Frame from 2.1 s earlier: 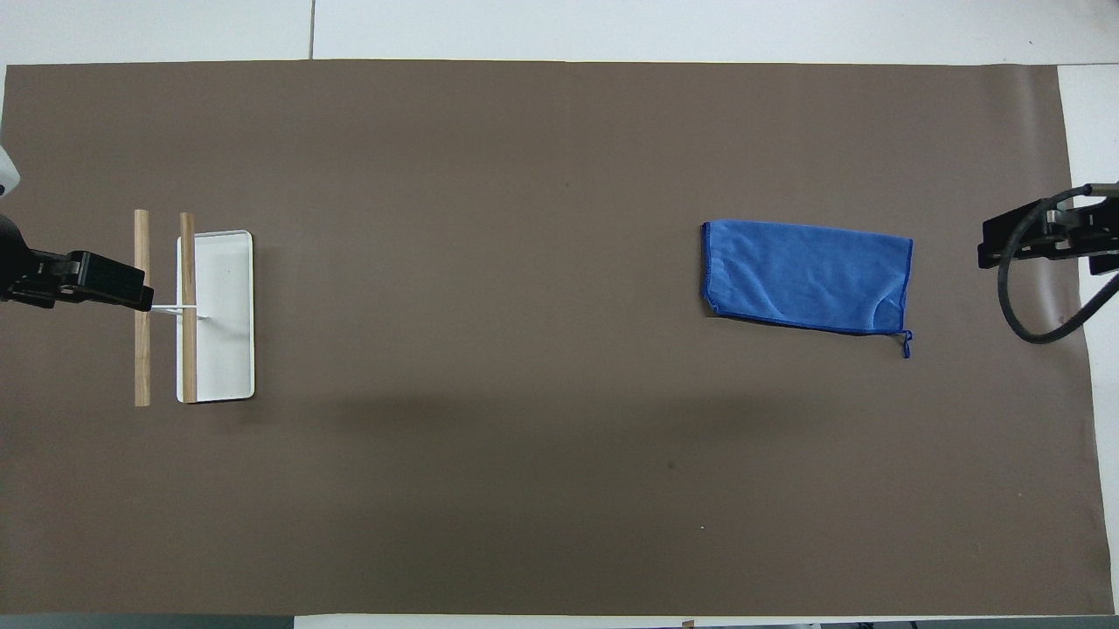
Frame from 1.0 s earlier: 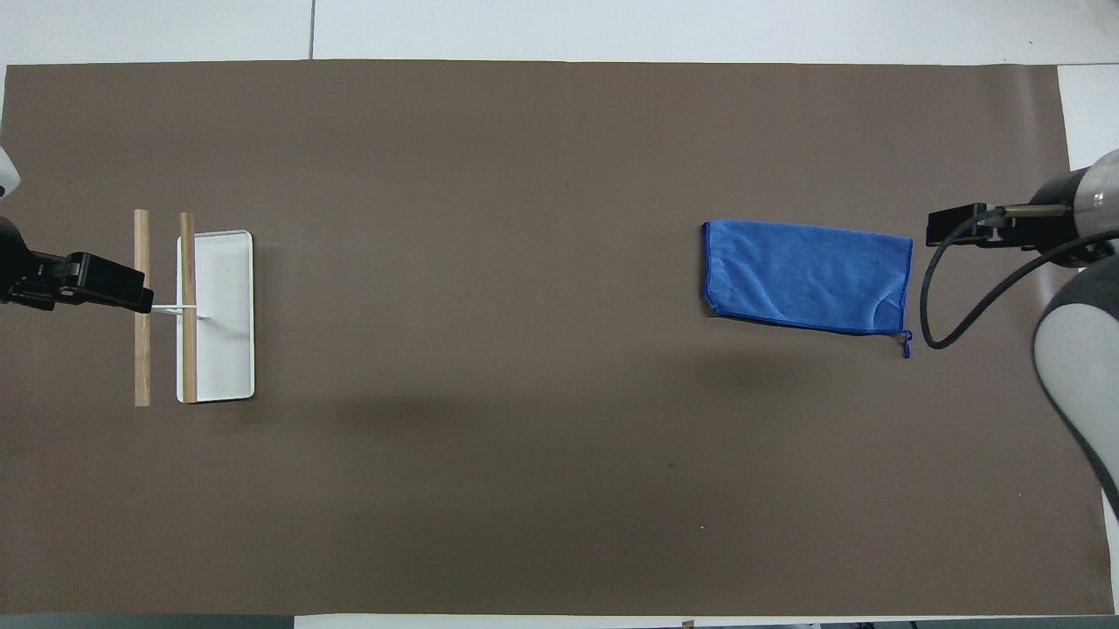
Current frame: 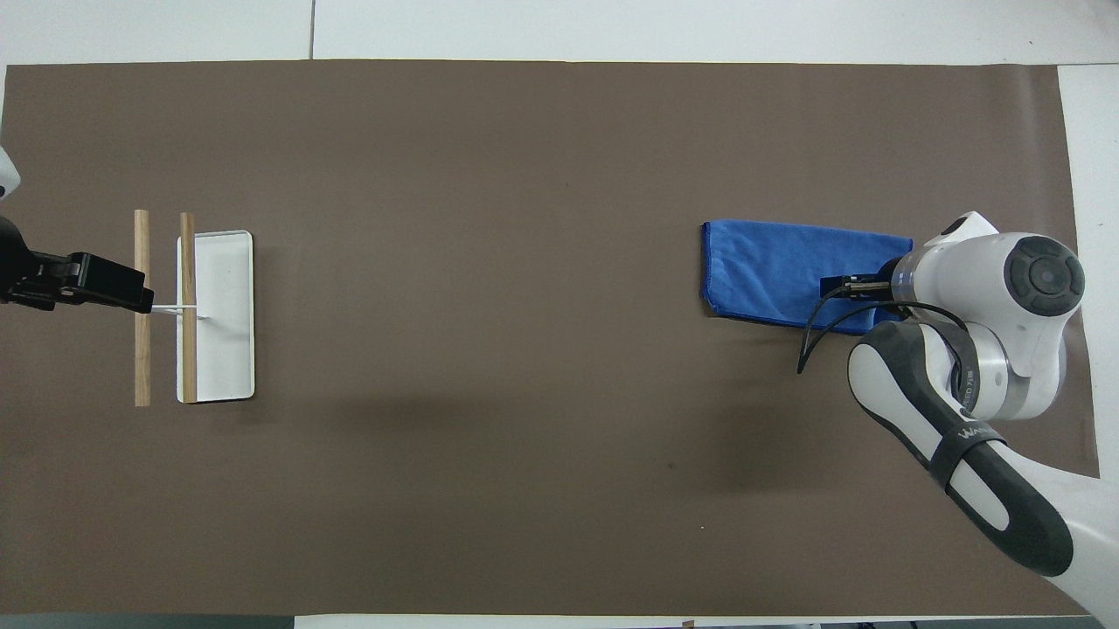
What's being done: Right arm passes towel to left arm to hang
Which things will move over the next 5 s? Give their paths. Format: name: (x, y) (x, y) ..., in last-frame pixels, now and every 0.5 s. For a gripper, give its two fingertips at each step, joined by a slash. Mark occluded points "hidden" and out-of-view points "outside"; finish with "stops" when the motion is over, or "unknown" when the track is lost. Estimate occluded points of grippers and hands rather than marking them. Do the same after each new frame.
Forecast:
blue towel: (806, 276) (808, 276) (813, 274) (771, 257) (626, 246) (486, 234) (417, 232) (391, 234) (386, 238) stops
robot's left gripper: (146, 300)/(55, 299) (146, 300)/(55, 299) (147, 300)/(56, 299) (143, 301)/(52, 301) (152, 302)/(63, 317) (226, 303)/(161, 365) (285, 302)/(268, 387) (329, 297)/(337, 383) (344, 289)/(361, 374) (355, 283)/(376, 364) (354, 269)/(377, 347)
robot's right gripper: (889, 289)/(828, 289) (875, 289)/(836, 290) (862, 285)/(859, 285) (807, 251)/(804, 251) (636, 234)/(634, 233) (460, 231)/(457, 229) (428, 205)/(427, 202) (385, 220)/(383, 216) (376, 230)/(375, 226) stops

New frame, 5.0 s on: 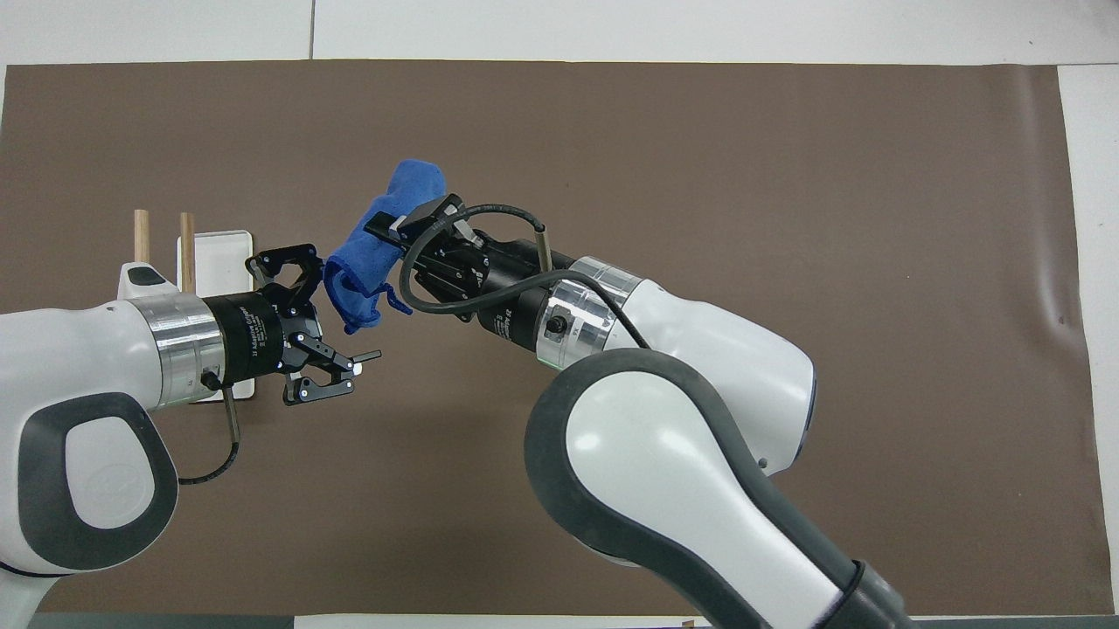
blue towel: (383, 243) (386, 238) (382, 238) (376, 251) (311, 252) (277, 290) (197, 280) (141, 302) (126, 302) (142, 310) (165, 314)
robot's left gripper: (354, 269)/(377, 346) (371, 281)/(379, 306) (371, 285)/(372, 289) (340, 266)/(341, 270) (280, 244)/(281, 249) (226, 251)/(225, 255) (116, 256)/(115, 260) (42, 277)/(41, 281) outside (26, 300)/(25, 304) (32, 311)/(33, 330)
robot's right gripper: (376, 229)/(375, 226) (377, 228)/(376, 224) (377, 228)/(376, 225) (415, 230)/(395, 197) (553, 188)/(499, 156) (732, 187)/(668, 192) (870, 234)/(792, 239) (1060, 304)/(961, 294) outside/(1027, 293) (1113, 304)/(1014, 287) (1109, 299)/(1003, 288)

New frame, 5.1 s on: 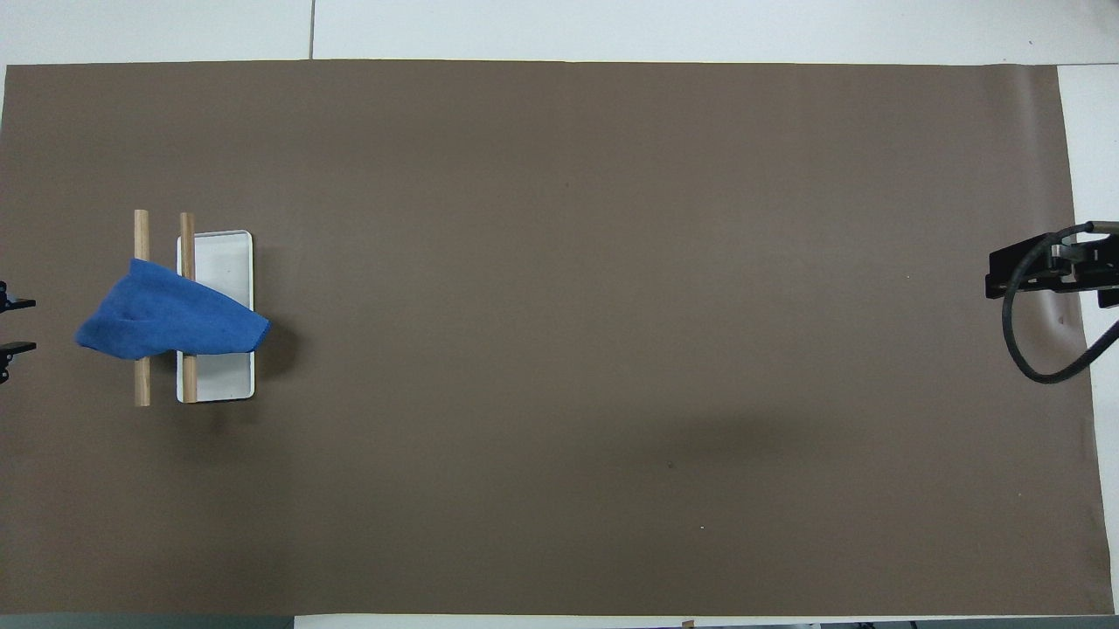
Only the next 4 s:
robot's left gripper: (29, 306)/(30, 337) (2, 270)/(0, 346) (98, 242)/(48, 301) (182, 222)/(105, 256) (209, 255)/(119, 270) (166, 274)/(76, 284) (148, 279)/(59, 289) (149, 292)/(59, 301) (138, 293)/(45, 301)
robot's right gripper: (1101, 296)/(995, 287) (1110, 289)/(1002, 280) (1110, 286)/(1003, 282) (1110, 286)/(1003, 282) (1111, 286)/(1004, 282) (1112, 286)/(1004, 282) outside/(1016, 277) (1116, 285)/(1007, 281) (1116, 285)/(1008, 281)

